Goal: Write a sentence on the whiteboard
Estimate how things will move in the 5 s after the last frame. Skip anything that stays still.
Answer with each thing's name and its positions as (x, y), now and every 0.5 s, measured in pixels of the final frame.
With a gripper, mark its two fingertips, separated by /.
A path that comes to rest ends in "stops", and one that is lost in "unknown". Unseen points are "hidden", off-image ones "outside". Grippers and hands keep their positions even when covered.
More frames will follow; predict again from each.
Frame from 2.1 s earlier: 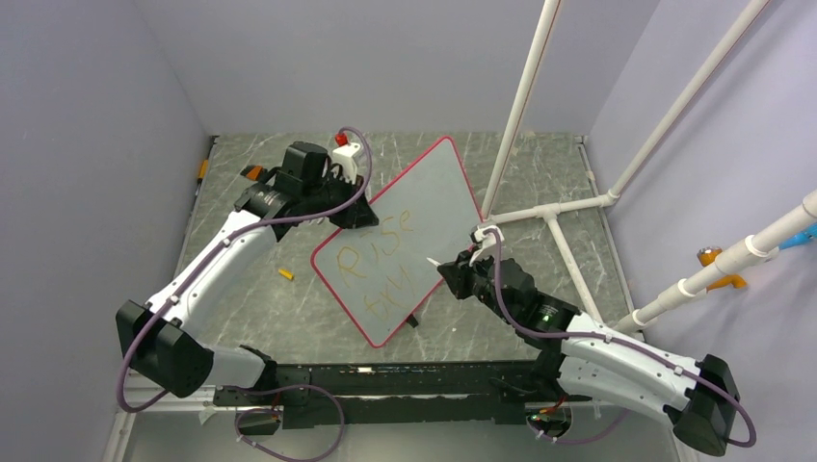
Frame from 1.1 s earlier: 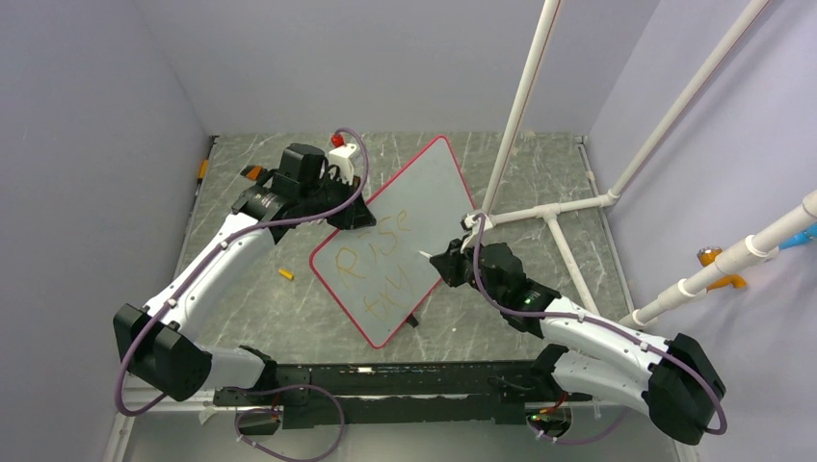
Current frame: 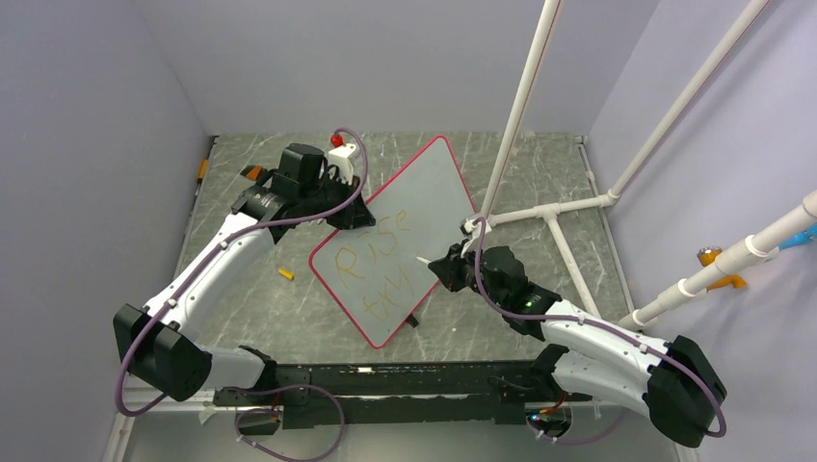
white marker pen: (435, 265) (435, 264) (438, 259) (437, 258) (438, 258) (442, 257) (445, 254) (445, 247) (444, 243) (439, 243) (440, 250)
robot's right gripper: (430, 264)/(433, 263) (430, 261)/(433, 260) (433, 255)/(436, 254) (431, 256)/(433, 254) (430, 255)/(433, 254) (437, 258)/(439, 257) (438, 247)/(441, 246) (440, 244)/(443, 243) (438, 240)/(440, 239) (433, 241)/(435, 240) (433, 249)/(435, 247)

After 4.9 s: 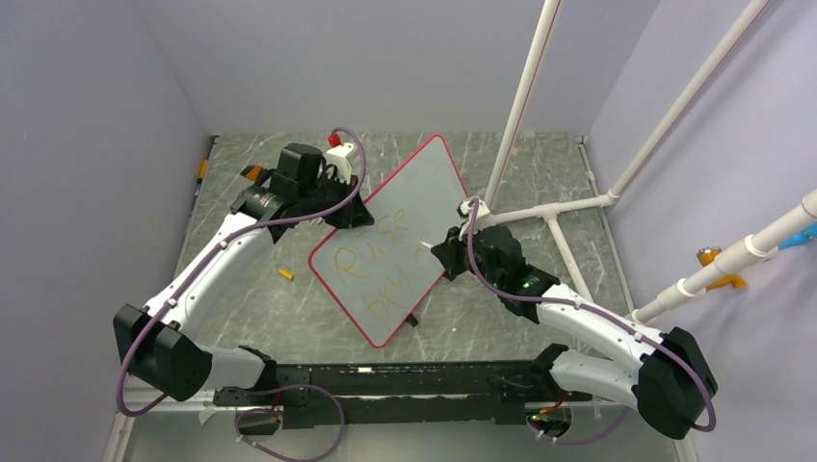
white marker pen: (439, 250) (443, 249) (445, 245) (443, 243) (445, 252) (446, 261) (445, 267) (448, 255) (451, 248) (449, 243) (443, 237)
robot's right gripper: (432, 249)/(435, 247) (437, 249)/(440, 248) (437, 240)/(440, 239) (435, 237)/(438, 236) (435, 237)/(438, 236) (439, 256)/(441, 255) (436, 266)/(439, 265) (436, 250)/(439, 249) (446, 247)/(449, 246) (445, 243)/(447, 243) (438, 233)/(440, 233)

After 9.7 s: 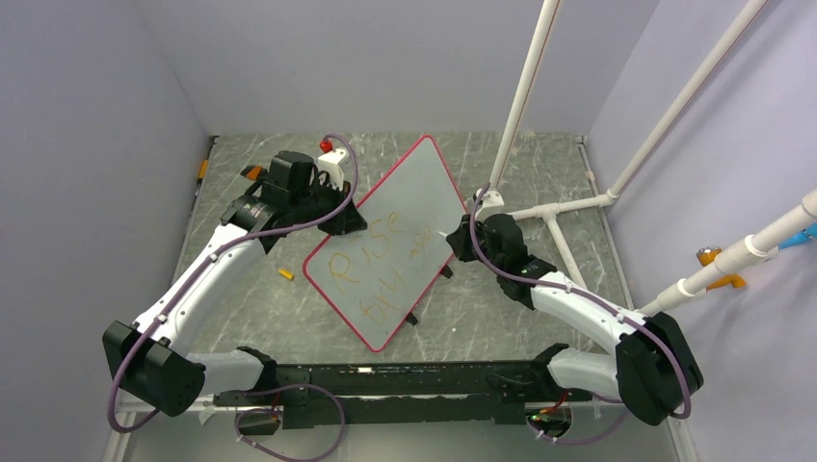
white marker pen: (456, 239) (456, 232) (448, 216) (447, 215) (446, 215) (448, 214) (458, 215) (459, 215) (457, 213) (459, 220) (461, 224)
robot's right gripper: (448, 237)/(451, 237) (450, 229)/(453, 228) (442, 214)/(445, 213) (441, 210)/(444, 209) (438, 208)/(440, 207) (441, 213)/(444, 212) (456, 209)/(459, 209) (455, 214)/(458, 214) (452, 211)/(454, 211) (453, 219)/(456, 219) (454, 224)/(457, 224)

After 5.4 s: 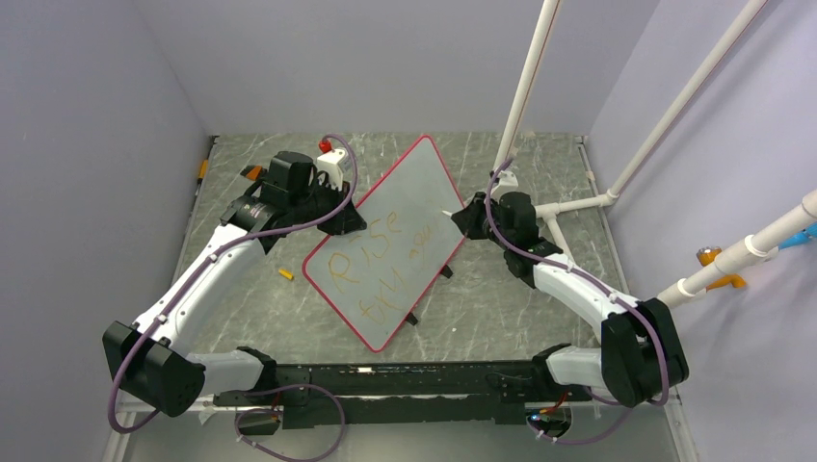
white marker pen: (458, 217) (461, 209) (463, 212) (464, 215) (466, 218) (472, 226) (480, 222) (479, 226) (478, 230) stops
robot's left gripper: (363, 224)/(364, 225) (363, 224)/(363, 224) (362, 224)/(363, 224) (362, 224)/(363, 224) (362, 224)/(363, 224) (363, 223)/(364, 224) (363, 223)/(364, 224) (363, 223)/(364, 223) (357, 218)/(362, 220) (351, 217)/(358, 220) (339, 222)/(350, 227)
robot's right gripper: (453, 216)/(455, 216) (454, 207)/(456, 208) (455, 205)/(458, 205) (456, 208)/(459, 208) (459, 218)/(461, 218) (466, 224)/(469, 224) (475, 219)/(478, 219) (473, 226)/(476, 225) (472, 230)/(474, 230) stops

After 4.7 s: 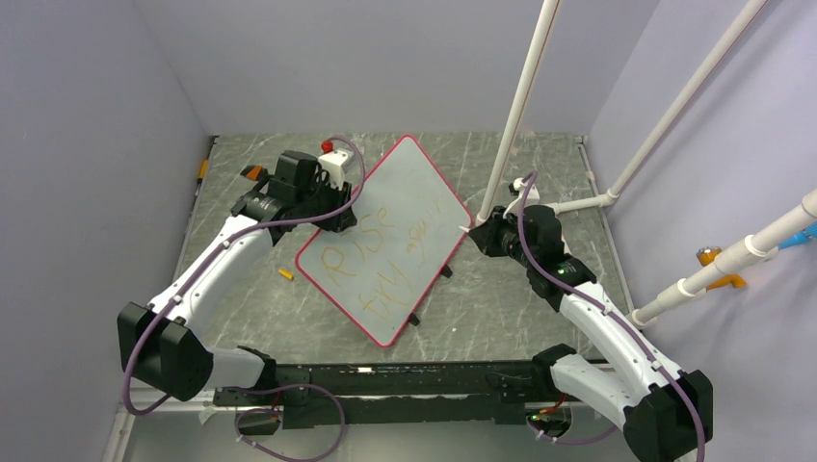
red-framed whiteboard: (386, 240) (381, 245) (378, 245) (378, 245) (382, 246) (391, 249) (398, 251) stops
robot's left gripper: (346, 218)/(355, 222) (336, 223)/(348, 228) (328, 225)/(344, 233) (324, 228)/(343, 237) (327, 231)/(346, 240) (348, 244)/(367, 252) (332, 242)/(358, 250) (271, 248)/(300, 240) (266, 282)/(285, 267) (275, 280)/(290, 266) (283, 282)/(294, 270)

